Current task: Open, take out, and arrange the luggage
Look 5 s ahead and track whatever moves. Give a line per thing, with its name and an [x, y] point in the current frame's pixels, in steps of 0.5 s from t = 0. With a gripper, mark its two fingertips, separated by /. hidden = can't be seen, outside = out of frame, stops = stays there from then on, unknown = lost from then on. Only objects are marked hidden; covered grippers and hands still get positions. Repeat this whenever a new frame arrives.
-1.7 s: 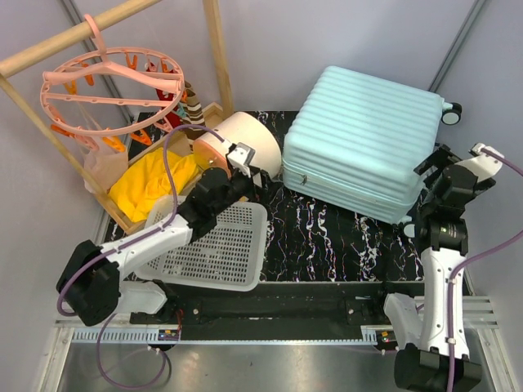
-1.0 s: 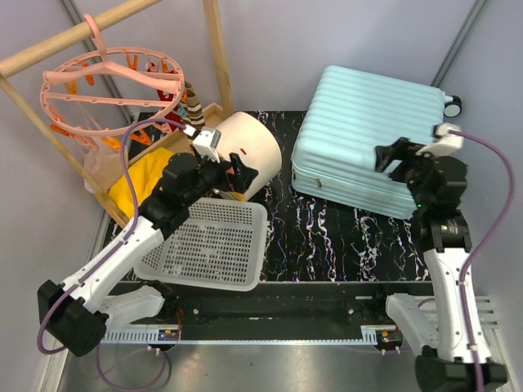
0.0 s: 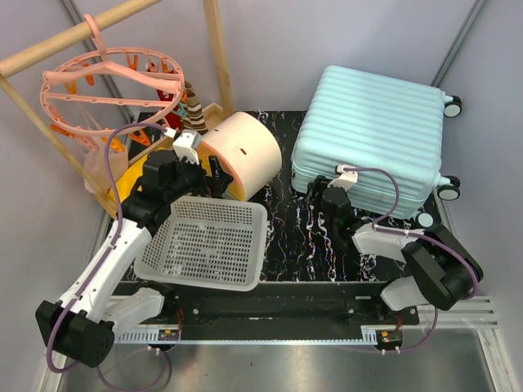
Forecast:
light blue ribbed suitcase: [369, 142] [369, 142] [369, 141] [369, 141] [369, 139] [368, 136] [375, 138] [382, 139] [387, 141] stops
robot's right gripper: [310, 184]/[325, 187] [316, 182]/[322, 184] [313, 182]/[321, 184] [310, 179]/[320, 182] [311, 176]/[320, 179] [307, 173]/[314, 176] [312, 174]/[312, 174] [335, 189]/[335, 189] [350, 193]/[358, 196] [325, 195]/[342, 198] [316, 194]/[328, 198]

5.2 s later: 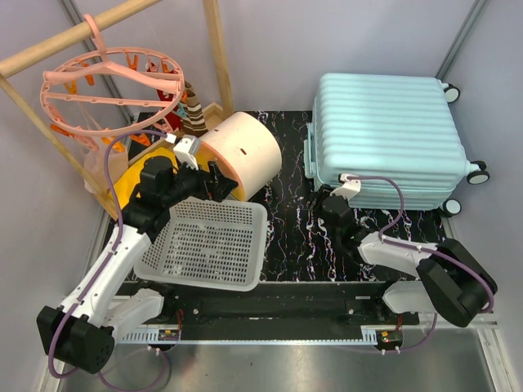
robot's left gripper: [215, 176]/[237, 182] [215, 176]/[237, 182] [215, 176]/[237, 182] [216, 176]/[237, 183] [217, 177]/[239, 184] [219, 177]/[241, 184] [251, 188]/[271, 201] [293, 173]/[312, 188] [299, 162]/[316, 180] [299, 166]/[307, 176] [301, 169]/[308, 179]
robot's right gripper: [313, 193]/[324, 196] [313, 190]/[320, 193] [317, 189]/[317, 189] [311, 182]/[311, 182] [303, 168]/[303, 168] [285, 170]/[314, 172] [341, 139]/[367, 148] [384, 157]/[402, 174] [386, 164]/[402, 183] stops

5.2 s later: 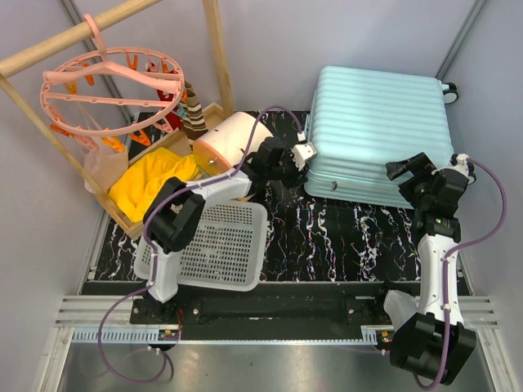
robot's left gripper: [303, 173]/[307, 179] [305, 175]/[305, 175] [304, 171]/[304, 171] [303, 172]/[304, 174] [300, 168]/[306, 180] [305, 167]/[309, 175] [306, 169]/[307, 172] [307, 172]/[307, 172] [306, 169]/[306, 169] [305, 168]/[305, 168] [303, 163]/[303, 163]

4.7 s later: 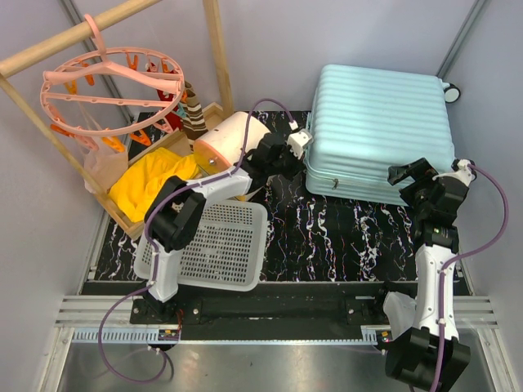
robot's left gripper: [304, 166]/[304, 166] [303, 161]/[303, 161] [305, 160]/[305, 160] [307, 157]/[307, 157] [306, 156]/[306, 156] [307, 154]/[307, 154] [299, 149]/[309, 156] [288, 117]/[306, 129] [304, 119]/[328, 132] [290, 113]/[310, 113] [284, 108]/[302, 104]
robot's right gripper: [392, 168]/[409, 186] [392, 169]/[409, 187] [392, 169]/[409, 187] [395, 171]/[414, 188] [362, 178]/[383, 186] [343, 182]/[364, 189] [341, 181]/[363, 188] [352, 178]/[379, 187] [363, 154]/[393, 163] [364, 133]/[391, 143] [399, 94]/[426, 113]

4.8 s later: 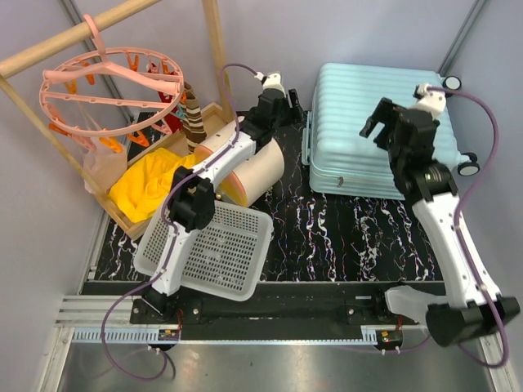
light blue ribbed suitcase: [384, 132] [384, 132] [384, 132] [383, 132] [381, 131] [378, 132] [372, 133] [366, 132] [370, 133] [382, 143] [378, 142]
robot's left gripper: [283, 113]/[301, 110] [293, 104]/[310, 99] [300, 106]/[316, 101] [309, 111]/[324, 108] [314, 122]/[328, 120] [312, 129]/[326, 128] [305, 133]/[320, 132] [302, 134]/[317, 133] [314, 141]/[330, 139] [335, 166]/[351, 169] [339, 202]/[352, 219]
robot's right gripper: [371, 119]/[401, 132] [444, 98]/[465, 121] [439, 100]/[461, 118] [424, 100]/[440, 111] [415, 99]/[432, 109] [413, 99]/[431, 108] [404, 102]/[424, 111] [400, 99]/[421, 108] [395, 91]/[420, 98] [335, 108]/[355, 111] [336, 115]/[358, 116]

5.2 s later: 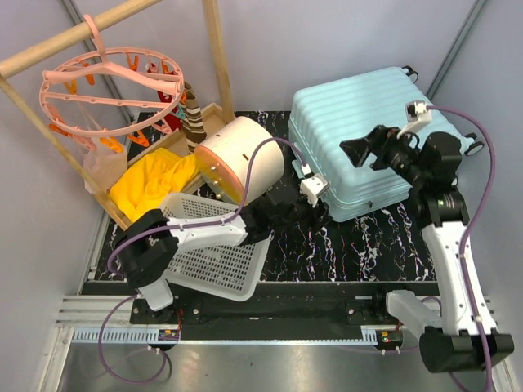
robot's left gripper: [319, 202]/[332, 217] [320, 192]/[328, 200] [327, 191]/[330, 195] [326, 192]/[326, 192] [317, 183]/[317, 183] [311, 174]/[311, 174] [302, 166]/[306, 168] [311, 178]/[322, 188] [311, 176]/[318, 184] [312, 183]/[318, 190] [318, 182]/[320, 185]
robot's right gripper: [342, 142]/[364, 140] [349, 143]/[372, 141] [348, 144]/[372, 140] [348, 144]/[373, 140] [348, 144]/[373, 140] [347, 143]/[372, 140] [347, 144]/[371, 142] [349, 152]/[375, 149] stops

